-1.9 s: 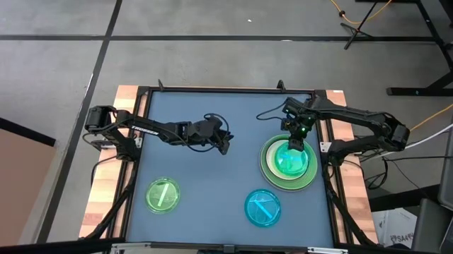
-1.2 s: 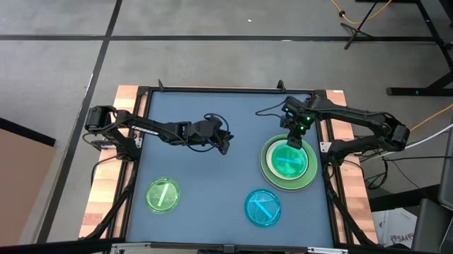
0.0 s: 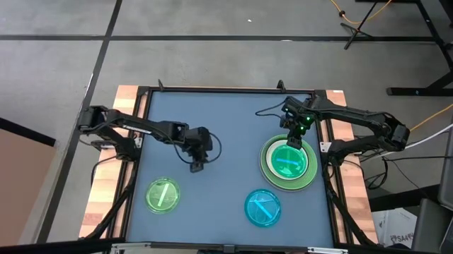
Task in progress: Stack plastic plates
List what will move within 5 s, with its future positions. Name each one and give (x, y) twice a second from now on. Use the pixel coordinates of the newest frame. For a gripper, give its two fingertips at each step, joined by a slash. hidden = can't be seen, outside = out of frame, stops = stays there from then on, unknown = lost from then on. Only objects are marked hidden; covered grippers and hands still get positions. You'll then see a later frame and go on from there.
translucent lime green plate: (163, 195) (163, 195) (163, 195) (163, 195) (163, 195) (163, 195) (163, 195) (164, 195) (171, 197) (198, 188) (215, 163)
robot's left gripper: (208, 158)/(208, 162) (182, 161)/(181, 166) (175, 164)/(174, 169) (171, 173)/(170, 177) (173, 176)/(171, 181) (170, 176)/(169, 180) (169, 178)/(167, 182) (169, 179)/(168, 181) (173, 181)/(173, 181) (196, 172)/(196, 172) (207, 151)/(207, 151)
robot's right gripper: (287, 144)/(289, 138) (287, 144)/(289, 138) (287, 144)/(289, 138) (287, 144)/(289, 138) (287, 144)/(289, 138) (287, 144)/(289, 138) (287, 144)/(289, 138) (287, 144)/(289, 138) (287, 144)/(289, 138) (280, 143)/(282, 137) (269, 134)/(271, 128)

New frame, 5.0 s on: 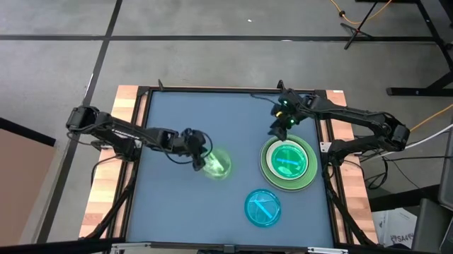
translucent lime green plate: (215, 163) (226, 137) (228, 132) (229, 131) (230, 132) (231, 132) (234, 133) (236, 134) (243, 136) (269, 152) (288, 161)
robot's left gripper: (207, 151)/(207, 151) (211, 130)/(211, 130) (213, 124)/(213, 124) (216, 124)/(216, 124) (217, 126)/(217, 126) (217, 127)/(217, 127) (217, 127)/(217, 127) (216, 126)/(218, 128) (217, 132)/(220, 135) (218, 136)/(220, 140) (218, 136)/(220, 140)
robot's right gripper: (269, 134)/(271, 128) (253, 121)/(255, 115) (244, 125)/(247, 118) (244, 125)/(247, 118) (242, 126)/(243, 123) (241, 129)/(241, 129) (241, 129)/(241, 129) (241, 130)/(241, 130) (252, 132)/(252, 132) (280, 149)/(280, 149) (296, 156)/(296, 156)

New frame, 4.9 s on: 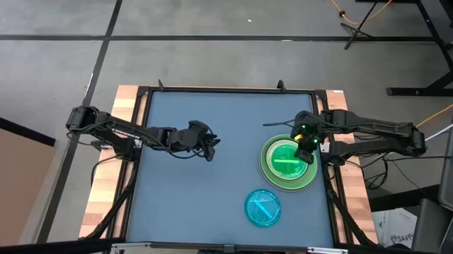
robot's right gripper: (295, 156)/(295, 156) (297, 156)/(297, 156) (298, 156)/(298, 156) (296, 157)/(296, 157) (296, 158)/(297, 156) (296, 159)/(297, 156) (296, 158)/(298, 152) (296, 149)/(299, 142) (289, 146)/(292, 139) (272, 149)/(273, 143) (271, 161)/(270, 153)

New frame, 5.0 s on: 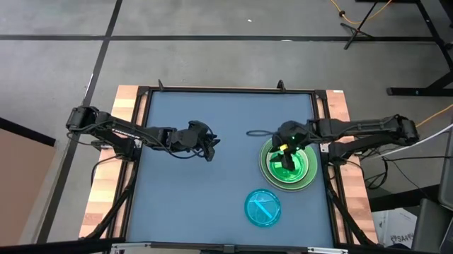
translucent blue plate: (263, 208) (263, 208) (263, 208) (263, 208) (263, 208) (263, 208) (263, 208) (263, 208) (262, 208) (260, 210) (256, 218)
robot's right gripper: (271, 161)/(270, 153) (263, 176)/(261, 168) (261, 185)/(258, 176) (251, 188)/(249, 179) (253, 194)/(251, 186) (254, 194)/(252, 186) (256, 197)/(254, 189) (257, 197)/(254, 190) (256, 196)/(255, 192) (256, 194)/(256, 194) (249, 202)/(249, 202)

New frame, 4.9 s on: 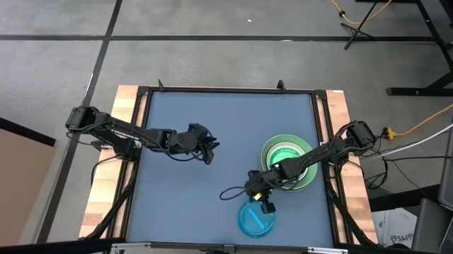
translucent blue plate: (256, 218) (253, 220) (250, 222) (269, 213) (278, 188) (286, 168) (286, 166) stops
robot's left gripper: (217, 139)/(219, 143) (214, 149)/(215, 154) (199, 156)/(198, 163) (189, 151)/(188, 158) stops
robot's right gripper: (250, 200)/(250, 200) (247, 202)/(247, 202) (244, 201)/(244, 201) (260, 194)/(260, 194) (270, 173)/(270, 173) (279, 153)/(279, 153) (283, 149)/(283, 149) (282, 150)/(282, 150) (283, 148)/(283, 147) (283, 147)/(283, 144) (284, 143)/(284, 141)

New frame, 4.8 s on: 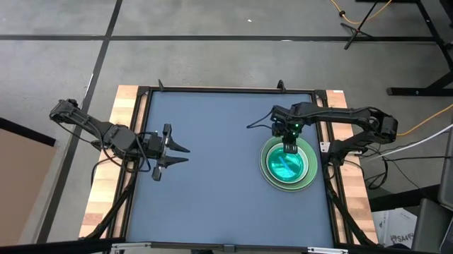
robot's left gripper: (190, 152)/(188, 159) (191, 143)/(190, 150) (184, 127)/(184, 134) (177, 131)/(178, 137) (177, 133)/(177, 139) (175, 134)/(176, 140) (176, 133)/(176, 138) (177, 131)/(178, 134) stops
robot's right gripper: (284, 145)/(284, 142) (282, 142)/(282, 140) (285, 134)/(285, 131) (286, 131)/(286, 127) (286, 136)/(286, 132) (286, 138)/(286, 135) (283, 139)/(283, 136) (284, 140)/(283, 137) (280, 143)/(280, 140) (281, 147)/(280, 143) (284, 148)/(284, 144)

